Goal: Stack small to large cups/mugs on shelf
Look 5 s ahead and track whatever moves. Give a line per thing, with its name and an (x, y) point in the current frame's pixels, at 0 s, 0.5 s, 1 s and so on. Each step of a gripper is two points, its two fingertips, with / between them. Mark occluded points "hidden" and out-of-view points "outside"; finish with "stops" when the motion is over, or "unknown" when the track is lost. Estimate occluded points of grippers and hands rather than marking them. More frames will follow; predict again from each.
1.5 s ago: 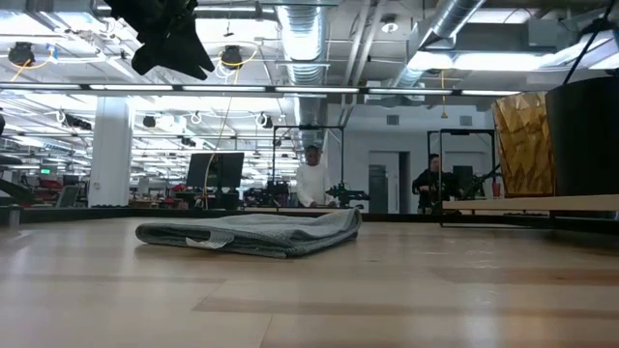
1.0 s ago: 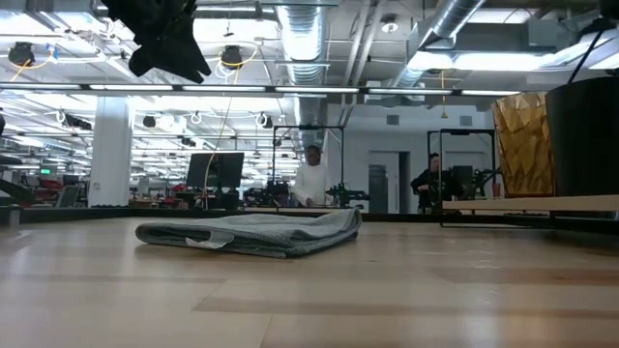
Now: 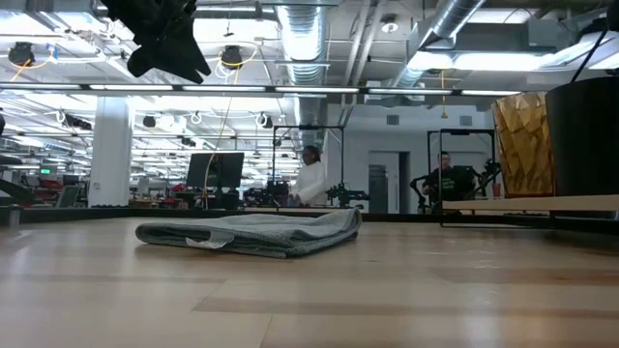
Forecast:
robot's left gripper: (203, 82)/(209, 75) (203, 82)/(209, 75) (203, 82)/(209, 75) (203, 82)/(209, 75) (203, 82)/(209, 75) (205, 79)/(212, 72) (222, 48)/(226, 40) (222, 7)/outside (221, 8)/outside (220, 12)/(221, 3) (215, 18)/(217, 11)

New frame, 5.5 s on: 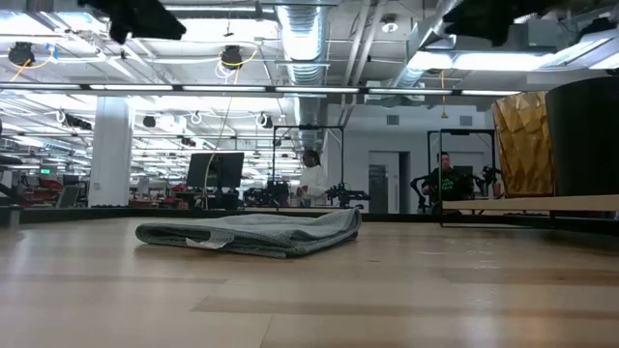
robot's left gripper: (184, 37)/(187, 32) (151, 48)/(156, 43) (148, 73)/(154, 69) (137, 79)/(144, 76) (120, 83)/(129, 83) (105, 89)/(116, 88) (116, 85)/(127, 84) (118, 117)/(128, 117) stops
robot's right gripper: (441, 21)/(443, 32) (487, 14)/(492, 25) (493, 37)/(500, 47) (498, 65)/(512, 71) (518, 82)/(537, 84) (546, 95)/(569, 96) (538, 89)/(560, 91) (540, 97)/(561, 99) (554, 138)/(579, 138) (582, 141)/(612, 139) (572, 146)/(600, 144)

